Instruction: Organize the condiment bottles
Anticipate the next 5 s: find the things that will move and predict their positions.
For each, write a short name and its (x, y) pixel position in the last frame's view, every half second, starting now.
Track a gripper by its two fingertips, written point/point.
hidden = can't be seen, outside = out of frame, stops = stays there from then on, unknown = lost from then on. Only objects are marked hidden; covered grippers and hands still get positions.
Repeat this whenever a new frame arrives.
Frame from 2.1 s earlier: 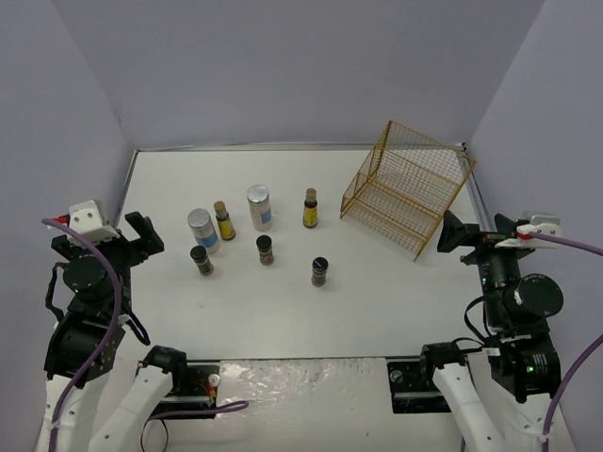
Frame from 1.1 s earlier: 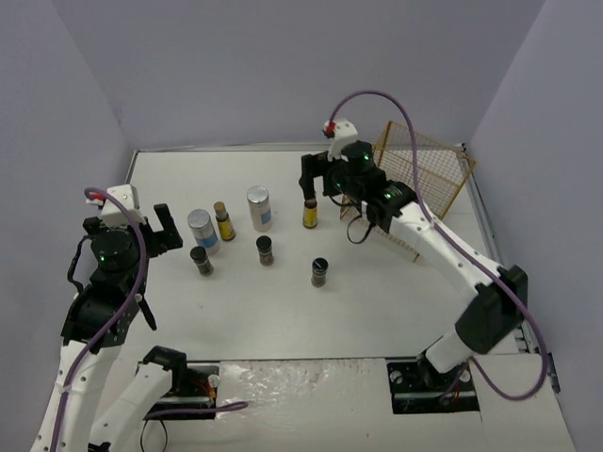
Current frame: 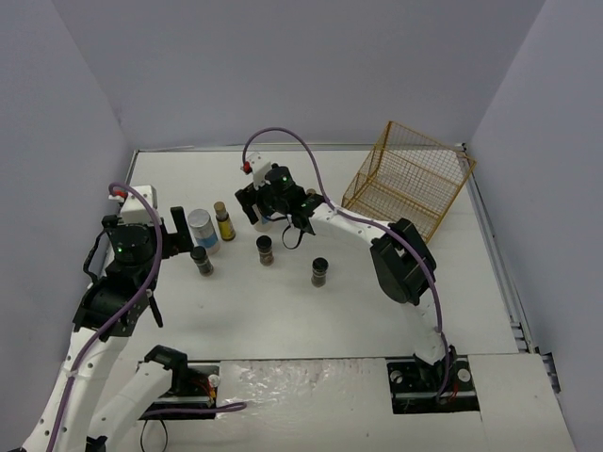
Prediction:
silver-lidded jar with blue label: (259, 207) (264, 195) (282, 148) hidden hidden (406, 144) (402, 156) (400, 165) stops
robot's left gripper: (145, 228)/(185, 223) (146, 228)/(186, 223) (146, 228)/(186, 223) (146, 228)/(186, 223) (146, 228)/(186, 223) (147, 228)/(187, 224) (147, 228)/(187, 224) (147, 228)/(187, 224) (148, 228)/(188, 224) (173, 227)/(209, 222) (178, 231)/(212, 225)
robot's right gripper: (242, 209)/(262, 192) (246, 206)/(258, 196) (283, 120)/(303, 112) (409, 91)/(430, 96) (413, 106)/(433, 112) (406, 121)/(425, 126) (401, 143)/(417, 149) (399, 143)/(417, 151) (395, 142)/(419, 152) (398, 124)/(433, 133) (400, 186)/(435, 189)

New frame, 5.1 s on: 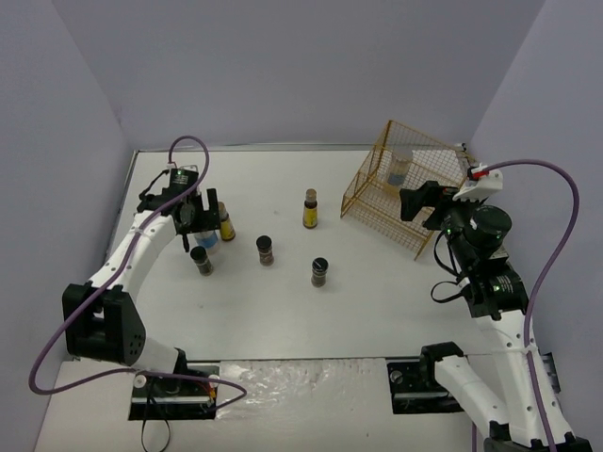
silver-lidded jar with blue label: (204, 231) (204, 231) (200, 204) (240, 205) (305, 226) (310, 255) (308, 262) stops
robot's left gripper: (184, 231)/(214, 226) (194, 228)/(210, 226) (175, 201)/(193, 199) (239, 194)/(255, 198) (303, 209)/(316, 215) (309, 249)/(309, 249) (278, 216)/(306, 224) (275, 273)/(298, 283) (285, 274)/(307, 284) (289, 274)/(309, 283) (290, 277)/(304, 284)
robot's right gripper: (402, 190)/(437, 192) (400, 197)/(435, 200) (398, 202)/(433, 204) (399, 206)/(434, 207) (400, 210)/(434, 212) (393, 223)/(425, 223) (358, 235)/(387, 231) (353, 231)/(382, 226) (353, 234)/(382, 229) stops

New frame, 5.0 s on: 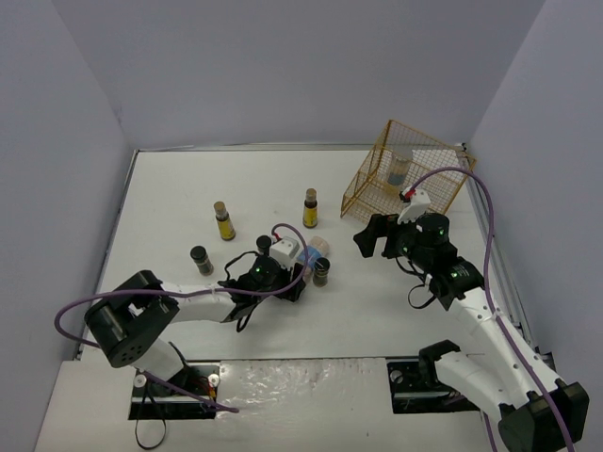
silver-lidded jar with blue label: (309, 261) (280, 245) (272, 266) (277, 270) (277, 270) (277, 270) (277, 270) (277, 270) (285, 247) (327, 179) (445, 137)
robot's left gripper: (292, 277)/(306, 283) (268, 243)/(285, 251) (263, 263)/(279, 274) (272, 265)/(287, 275) (263, 249)/(293, 267) (181, 220)/(219, 220) (148, 242)/(187, 236) stops
robot's right gripper: (354, 238)/(382, 233) (354, 237)/(383, 232) (355, 237)/(384, 232) (356, 238)/(385, 233) (352, 237)/(380, 231) (296, 260)/(320, 239) (261, 281)/(282, 255) (260, 277)/(280, 253) (266, 269)/(278, 255) (322, 151)/(344, 145) (446, 114)/(468, 119)

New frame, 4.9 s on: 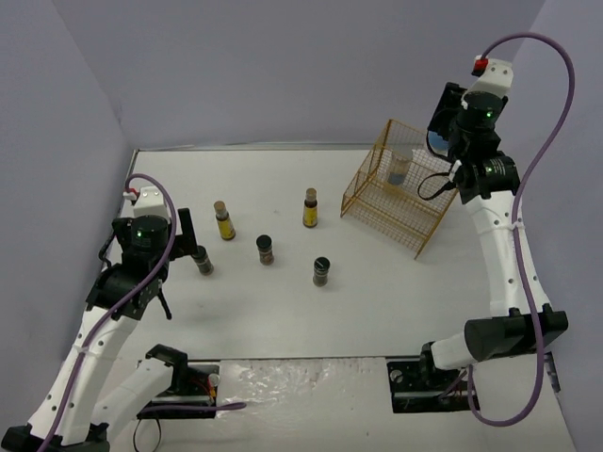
silver-lidded jar with blue label: (445, 135) (446, 145) (437, 156) (425, 173) (417, 175) (417, 175) (417, 175) (417, 175) (417, 175) hidden hidden
yellow-label bottle: (310, 208) (310, 208) (310, 208) (310, 208) (310, 208) (310, 208) (310, 208) (310, 211) (338, 191) (390, 157) (400, 163)
robot's right gripper: (442, 110)/(464, 115) (446, 124)/(466, 130) (433, 140)/(451, 145) (422, 157)/(439, 163) (412, 146)/(440, 153) (308, 175)/(334, 161) (291, 208)/(308, 196) (301, 203)/(306, 200) (325, 165)/(332, 162) (394, 150)/(402, 152) (404, 149)/(412, 151)

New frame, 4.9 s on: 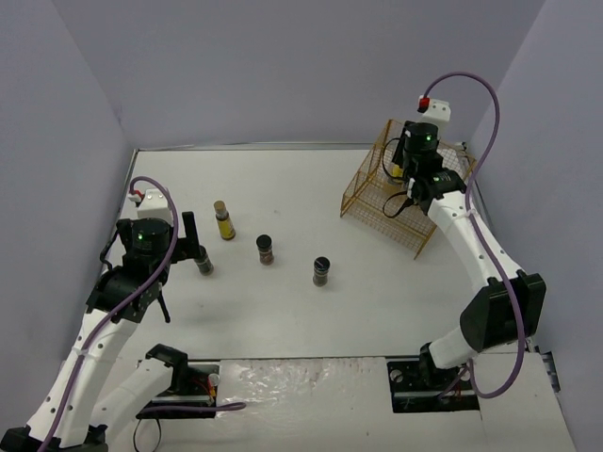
yellow-label bottle: (400, 162) (396, 173) (391, 184) (389, 188) stops
yellow-label bottle: (224, 220) (224, 220) (224, 220) (224, 220) (224, 220) (224, 220) (258, 209) (317, 226) (327, 246) stops
robot's left gripper: (152, 240)/(191, 236) (152, 240)/(191, 236) (153, 240)/(192, 236) (177, 241)/(213, 240) (204, 214)/(237, 211) (218, 215)/(235, 212) (237, 208)/(244, 208) (319, 216)/(326, 219) (323, 235)/(341, 244) (294, 208)/(326, 218) (167, 205)/(206, 200)
robot's right gripper: (404, 148)/(412, 149) (395, 163)/(402, 165) (390, 173)/(397, 175) (380, 163)/(408, 173) (388, 182)/(420, 192) (388, 205)/(419, 213) (389, 211)/(420, 220) (391, 218)/(423, 224) (385, 224)/(417, 228) (347, 234)/(378, 228) (311, 243)/(338, 230)

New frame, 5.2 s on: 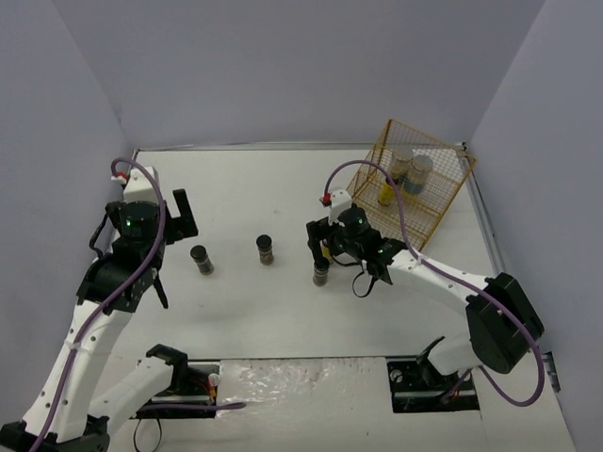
yellow-label bottle: (328, 248) (330, 243) (357, 211) (419, 165) (414, 183) (407, 201) stops
black-capped spice shaker: (321, 272) (321, 272) (321, 272) (321, 272) (321, 272) (321, 272) (321, 272) (321, 272) (321, 272) (323, 261) (324, 249)
robot's left gripper: (151, 220)/(190, 213) (155, 231)/(193, 225) stops
robot's right gripper: (309, 244)/(333, 232) (322, 236)/(329, 234) (346, 175)/(354, 174) (425, 151)/(433, 153) (418, 169)/(425, 171) (405, 182)/(421, 187) (389, 166)/(421, 170) (318, 248)/(344, 233) (301, 271)/(325, 253) (316, 265)/(325, 259) (340, 189)/(352, 188)

